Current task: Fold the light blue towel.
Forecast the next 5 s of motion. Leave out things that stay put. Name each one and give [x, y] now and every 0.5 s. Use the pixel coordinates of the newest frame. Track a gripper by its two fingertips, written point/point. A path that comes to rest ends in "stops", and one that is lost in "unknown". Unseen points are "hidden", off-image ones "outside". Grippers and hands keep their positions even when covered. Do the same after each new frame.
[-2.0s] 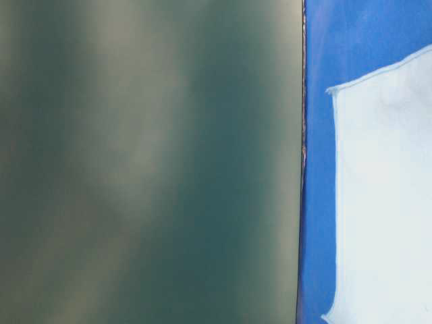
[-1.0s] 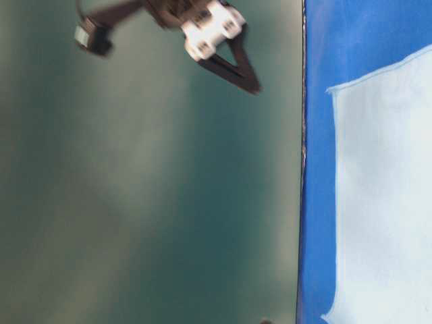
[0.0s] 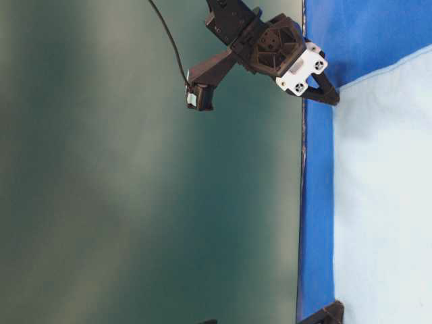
light blue towel: [388, 192] [383, 194] [375, 197] [388, 194] [403, 188] [408, 186] [408, 186] [408, 186] [408, 186] [408, 186] [398, 181]
right gripper: [337, 103]/[338, 101] [323, 103]/[325, 102] [309, 107]/[311, 105] [350, 91]/[351, 90] [404, 61]/[405, 59] [431, 46]/[431, 44] [401, 59]/[411, 54] [363, 81]/[379, 75] [380, 88]/[386, 83] [397, 89]/[401, 85] [366, 84]/[368, 82]
left gripper: [338, 302]/[342, 306] [331, 310]/[335, 314] [312, 317]/[316, 320] outside outside outside outside outside outside outside outside

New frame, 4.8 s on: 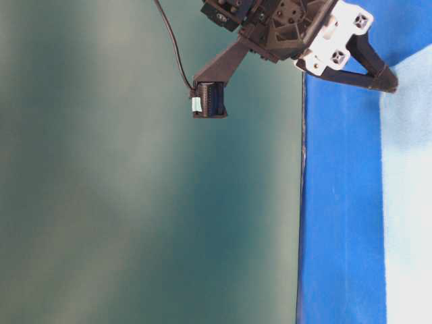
light blue towel: [408, 186] [385, 176] [328, 177] [284, 180] [300, 156] [314, 126] [319, 96] [339, 19] [376, 40] [382, 101] [383, 104]
right gripper: [395, 90]/[397, 88] [326, 76]/[328, 74] [263, 60]/[265, 58] [213, 48]/[215, 46] [205, 89]/[207, 87] [197, 130]/[199, 129] [203, 116]/[205, 114] [223, 49]/[225, 48] [256, 85]/[258, 84] [273, 137]/[275, 135] [280, 139]/[283, 137]
left gripper: outside outside outside outside outside [220, 114]/[228, 119] [229, 74]/[237, 78] [274, 0]/[282, 0] [359, 24]/[368, 25] [405, 134]/[414, 141] [404, 135]/[418, 143]

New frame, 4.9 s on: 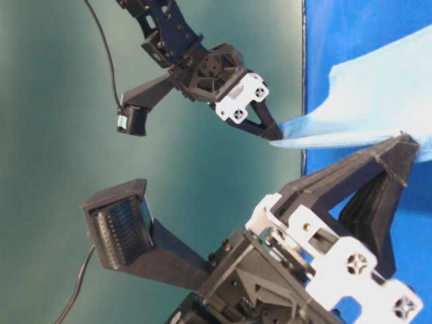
light blue towel: [383, 101] [383, 116] [383, 122] [383, 122] [383, 122] [383, 122] [383, 122] [383, 122] [383, 122] [372, 122] [372, 122]
right gripper: [279, 139]/[281, 138] [284, 140]/[288, 136] [255, 112]/[261, 108] [213, 30]/[222, 24] [232, 30]/[241, 24] [265, 49]/[272, 44] [309, 71]/[315, 66] [336, 87]/[340, 82] [338, 88]/[340, 85] [313, 86]/[315, 84] [309, 81]/[311, 79]
left gripper: [406, 135]/[416, 142] [394, 137]/[428, 147] [298, 161]/[328, 172] [215, 241]/[230, 249] [225, 229]/[235, 235] [252, 194]/[260, 200] [292, 170]/[298, 175] [324, 170]/[329, 174] [329, 173]/[333, 176] [303, 175]/[307, 178] [307, 173]/[312, 177]

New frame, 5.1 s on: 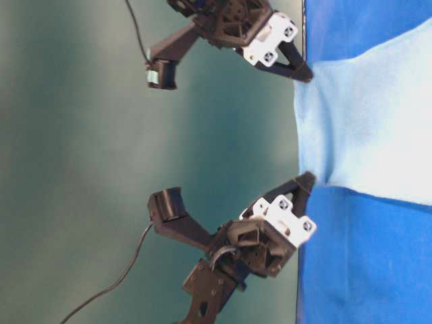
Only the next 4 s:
light blue towel: [373, 122] [382, 115] [391, 111] [397, 113] stops
right gripper: [309, 80]/[311, 78] [334, 53]/[337, 51] [369, 37]/[372, 35] [405, 38]/[410, 33] [367, 41]/[379, 32] [297, 47]/[315, 35] outside outside outside
left gripper: [309, 173]/[314, 177] [341, 179]/[348, 185] [386, 185]/[394, 192] [421, 189]/[431, 198] [366, 192]/[383, 203] [235, 237]/[252, 246] [155, 298]/[164, 304] outside outside

